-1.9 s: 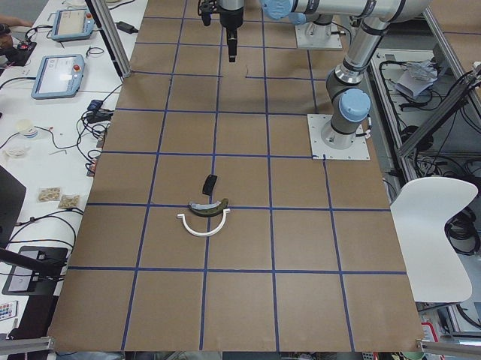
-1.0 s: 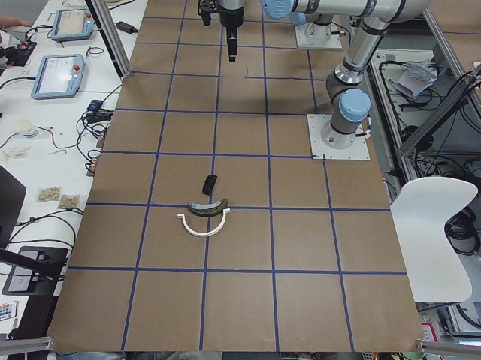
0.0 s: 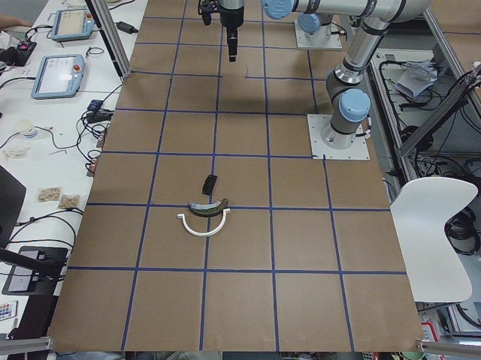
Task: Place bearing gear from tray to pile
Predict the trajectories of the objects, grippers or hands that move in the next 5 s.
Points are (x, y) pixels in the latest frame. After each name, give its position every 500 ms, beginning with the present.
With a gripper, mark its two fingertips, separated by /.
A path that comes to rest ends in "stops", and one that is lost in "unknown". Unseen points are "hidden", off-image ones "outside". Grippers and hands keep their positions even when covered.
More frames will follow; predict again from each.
robot's left gripper: (232, 62)/(231, 47) (233, 62)/(231, 46) (232, 62)/(231, 47) (231, 63)/(230, 47) (233, 62)/(232, 47) (233, 61)/(232, 45) (225, 69)/(228, 55) (225, 80)/(229, 68) (225, 85)/(229, 74) (227, 87)/(230, 80) (225, 87)/(227, 84)
robot's right gripper: outside outside (228, 19)/(227, 16) (222, 46)/(221, 43) (217, 38)/(216, 27) outside outside outside outside outside outside

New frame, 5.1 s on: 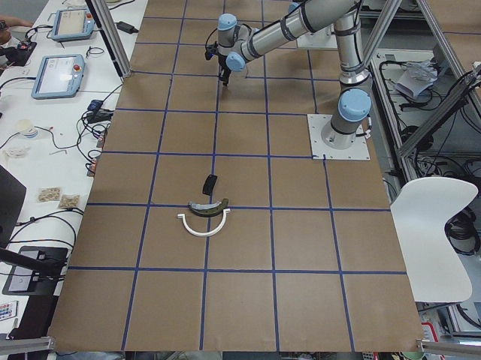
small black bearing gear: (226, 83) (213, 96) (218, 125) (225, 155) (231, 181) stops
robot's left gripper: (225, 86)/(226, 84) (215, 95)/(215, 93) (218, 139)/(218, 137) (232, 171)/(232, 169) (229, 175)/(231, 163) (224, 148)/(225, 132) (220, 108)/(221, 92) (220, 85)/(219, 68) (223, 78)/(220, 61) (227, 77)/(224, 60) (229, 83)/(226, 66)
robot's right gripper: outside outside outside outside outside outside outside outside outside (232, 22)/(233, 19) (230, 49)/(230, 47)

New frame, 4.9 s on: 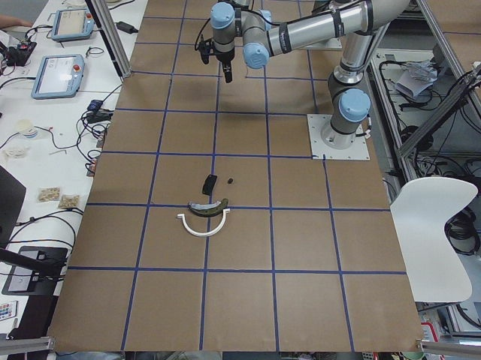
small black bearing gear: hidden hidden hidden hidden hidden hidden hidden hidden (229, 69) (222, 88) (213, 114)
robot's left gripper: (228, 82)/(225, 65) (232, 87)/(228, 71) (231, 87)/(227, 71) (232, 81)/(230, 67) (231, 72)/(229, 59) (229, 73)/(228, 61) (229, 72)/(228, 62) (230, 72)/(229, 66) (230, 71)/(229, 68) (221, 74)/(221, 71) (208, 103)/(209, 99)
robot's right gripper: (230, 47)/(230, 45) (230, 52)/(231, 48) (224, 39)/(226, 32) (223, 5)/outside outside outside outside outside outside stops

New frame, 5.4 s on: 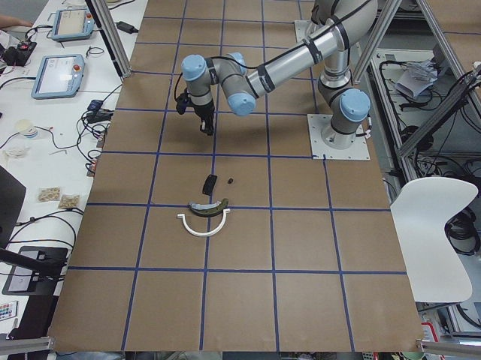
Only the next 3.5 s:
small black bearing gear: (207, 132) (213, 146) (219, 160) (225, 174) stops
robot's left gripper: (211, 138)/(212, 133) (222, 167)/(223, 162) (225, 172)/(226, 168) (227, 177)/(228, 172) (227, 177)/(228, 170) (220, 165)/(223, 150) (215, 107)/(217, 92) (220, 51)/(221, 37)

